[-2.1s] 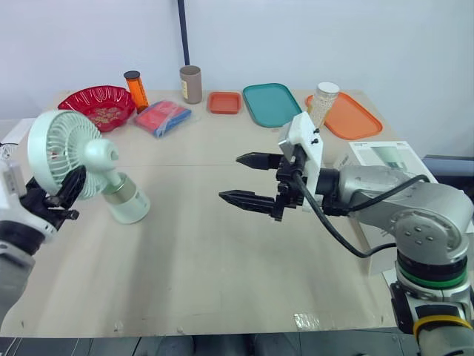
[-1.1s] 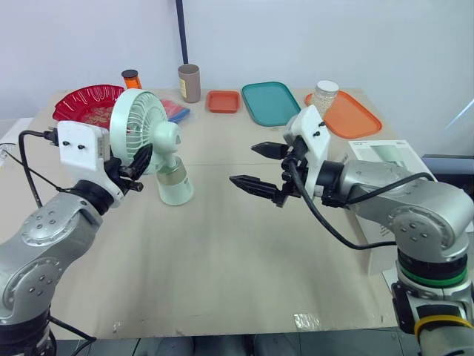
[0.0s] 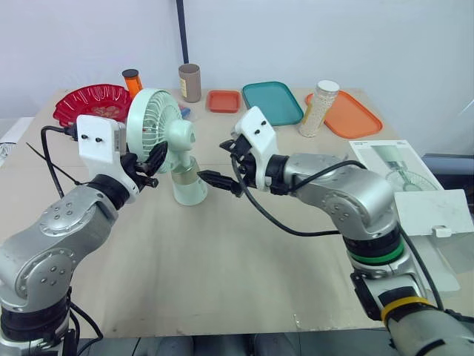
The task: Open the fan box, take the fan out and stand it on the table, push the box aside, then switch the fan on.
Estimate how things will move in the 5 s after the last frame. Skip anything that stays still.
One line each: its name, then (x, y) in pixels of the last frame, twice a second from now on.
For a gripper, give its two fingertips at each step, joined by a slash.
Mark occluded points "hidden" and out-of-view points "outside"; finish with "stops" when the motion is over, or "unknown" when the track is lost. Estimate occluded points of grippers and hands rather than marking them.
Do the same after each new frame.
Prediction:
mint green desk fan: (166, 143) (168, 144) (170, 144) (168, 143) (168, 143) (168, 145) (169, 146) (171, 147) (176, 145) (187, 136) (201, 160)
left gripper: (165, 142)/(139, 138) (167, 142)/(140, 138) (169, 142)/(142, 137) (166, 140)/(140, 136) (167, 140)/(140, 136) (165, 135)/(136, 130) (164, 129)/(130, 122) (151, 125)/(115, 118) (120, 124)/(86, 120) (129, 208)/(109, 188) (164, 224)/(156, 191)
right gripper: (198, 174)/(219, 145) (189, 168)/(208, 142) (180, 163)/(197, 139) (176, 164)/(191, 141) (180, 160)/(187, 147) (181, 160)/(186, 150) (181, 162)/(186, 151) (183, 162)/(189, 151) (188, 158)/(193, 148) (199, 156)/(204, 147) (212, 178)/(216, 169)

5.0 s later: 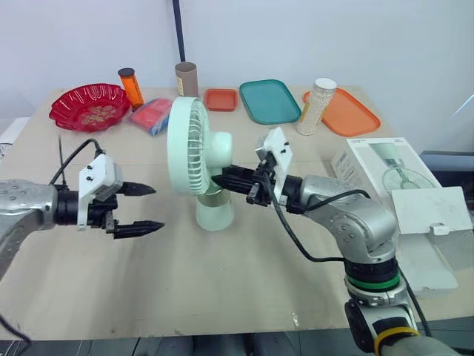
mint green desk fan: (201, 160) (202, 188) (201, 193) (201, 198) (200, 199) (199, 200) (199, 200) (199, 199) (199, 199) stops
left gripper: (164, 224)/(156, 191) (174, 233)/(173, 211) (181, 232)/(180, 218) (189, 231)/(188, 225) (194, 228)/(193, 223) (199, 226)/(198, 221) (201, 226)/(200, 222) (203, 227)/(202, 222) (198, 228)/(197, 224) (182, 231)/(181, 227) (167, 234)/(166, 231)
right gripper: (212, 178)/(216, 169) (213, 205)/(218, 195) (213, 210)/(218, 200) (213, 214)/(217, 205) stops

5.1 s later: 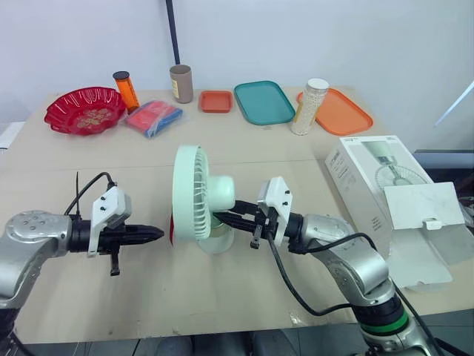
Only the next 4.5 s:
mint green desk fan: (203, 198) (220, 166) (238, 163) (241, 169) (240, 175) (240, 179) (244, 177) (247, 174) (250, 175) (253, 176)
left gripper: (164, 234)/(163, 231) (167, 258)/(167, 255) (182, 260)/(181, 257) (187, 259)/(186, 256) (189, 258)/(189, 255) (192, 257)/(191, 254) (194, 257)/(193, 254) (196, 257)/(196, 254) (185, 253)/(176, 238) (174, 249)/(156, 222)
right gripper: (213, 214)/(218, 204) (228, 187)/(233, 178) (246, 181)/(251, 173) (248, 186)/(253, 177) (247, 191)/(252, 182) (245, 198)/(251, 186) (246, 208)/(255, 186) (246, 217)/(259, 185) (268, 234)/(287, 204) (290, 250)/(316, 223)

